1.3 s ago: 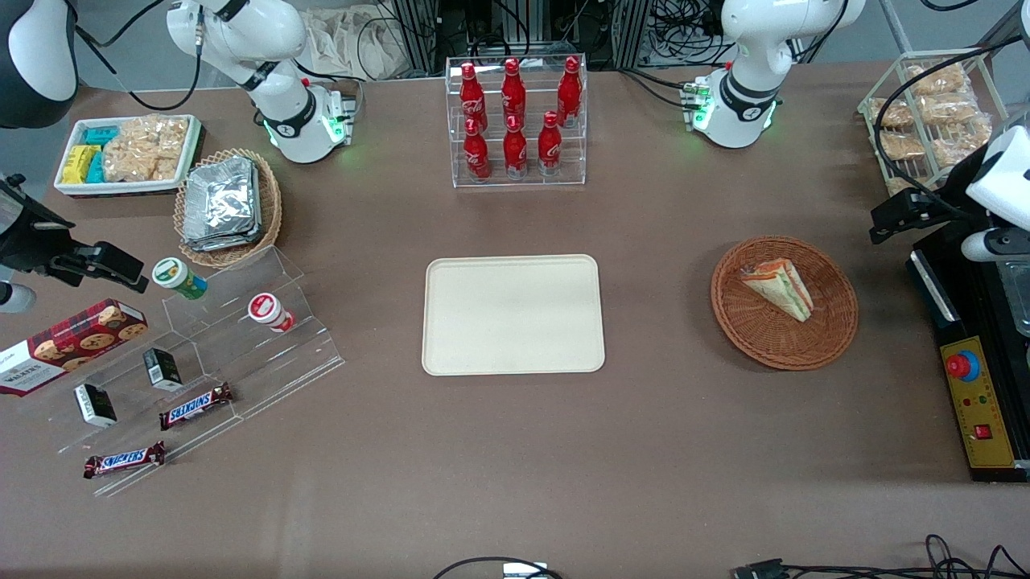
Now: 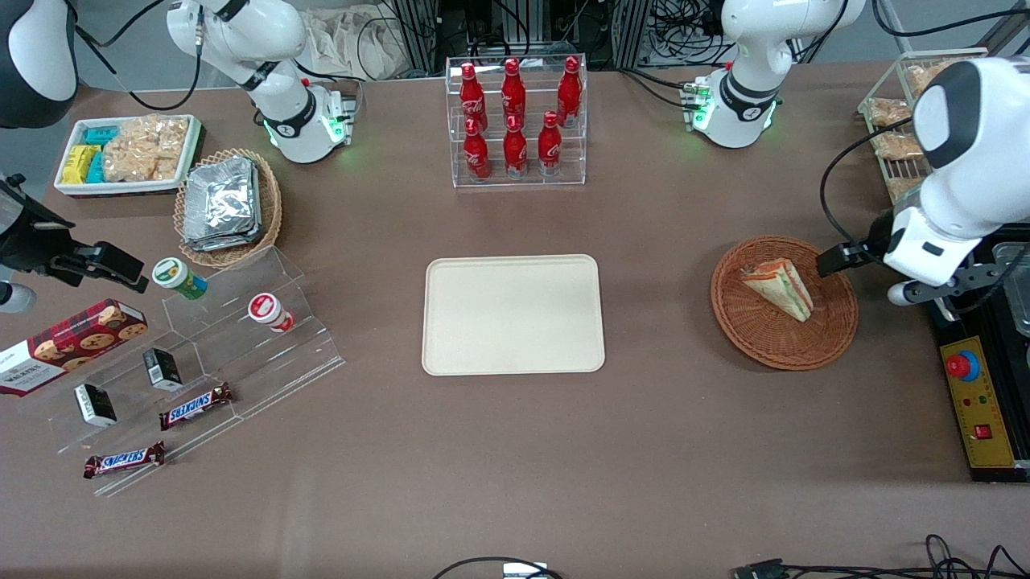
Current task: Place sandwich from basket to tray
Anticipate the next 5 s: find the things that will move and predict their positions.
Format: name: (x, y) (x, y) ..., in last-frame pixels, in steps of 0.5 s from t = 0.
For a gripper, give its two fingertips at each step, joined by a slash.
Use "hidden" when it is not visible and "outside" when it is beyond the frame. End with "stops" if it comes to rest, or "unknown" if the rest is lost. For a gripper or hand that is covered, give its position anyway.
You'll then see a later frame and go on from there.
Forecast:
triangular wrapped sandwich: (781, 288) (781, 288) (781, 288) (781, 288) (781, 288) (781, 288) (781, 288) (796, 294) (775, 299) (697, 293) (618, 289)
gripper: (823, 272)/(875, 258) (798, 278)/(842, 259) (784, 284)/(821, 262) (780, 286)/(813, 262) (776, 296)/(803, 269) (768, 294)/(793, 267) (770, 290)/(786, 274) (786, 290)/(796, 282) (770, 283)/(779, 280) (687, 269)/(698, 268) (616, 259)/(626, 261)

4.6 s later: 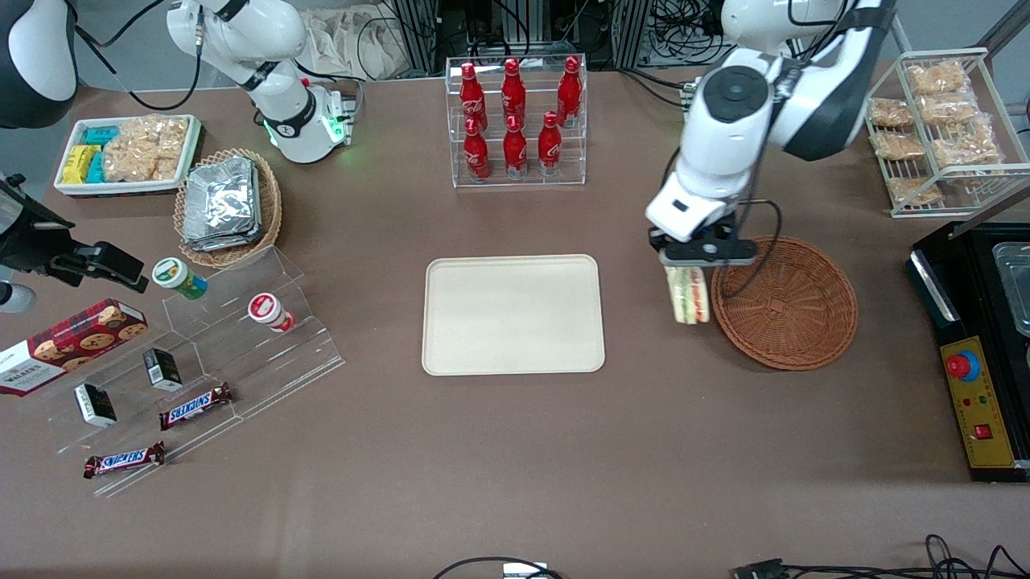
triangular wrapped sandwich: (687, 293) (609, 288) (594, 289) (581, 290) (568, 291) stops
gripper: (677, 266)/(688, 266) (609, 260)/(619, 261) (567, 271)/(576, 272) (562, 277)/(570, 278) (563, 279)/(573, 280) (551, 288)/(589, 291) (584, 332)/(630, 326) (657, 359)/(705, 342) (697, 354)/(747, 336) (790, 313)/(847, 301) (855, 252)/(923, 249)

